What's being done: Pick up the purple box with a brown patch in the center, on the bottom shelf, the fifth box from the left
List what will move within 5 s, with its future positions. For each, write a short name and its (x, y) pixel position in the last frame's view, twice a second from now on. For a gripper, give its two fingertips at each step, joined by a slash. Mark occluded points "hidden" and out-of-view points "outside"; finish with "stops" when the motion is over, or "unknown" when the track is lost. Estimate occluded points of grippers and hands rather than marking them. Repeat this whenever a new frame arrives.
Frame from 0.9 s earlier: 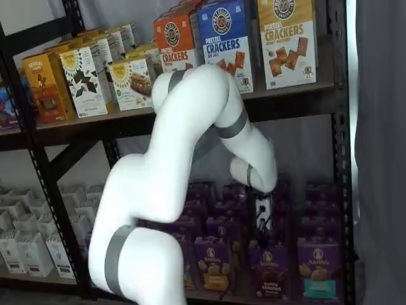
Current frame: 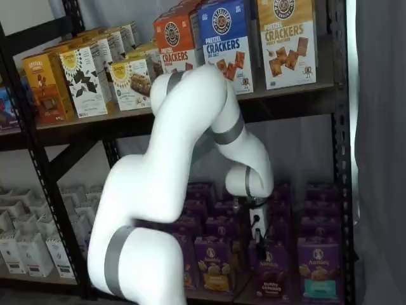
purple Annie's box with brown patch: (270, 271) (270, 271) (270, 271) (270, 271) (270, 270) (268, 270) (264, 271) (254, 271) (239, 277) (222, 280) (207, 278)
gripper: (262, 255)/(264, 234) (266, 259)/(268, 239) (269, 258)/(270, 242) (270, 257)/(271, 246) (270, 257)/(271, 248) (269, 256)/(269, 248) (263, 256)/(264, 248) (255, 254)/(256, 246) (239, 260)/(240, 252) (221, 264)/(224, 256) (206, 262)/(208, 252)

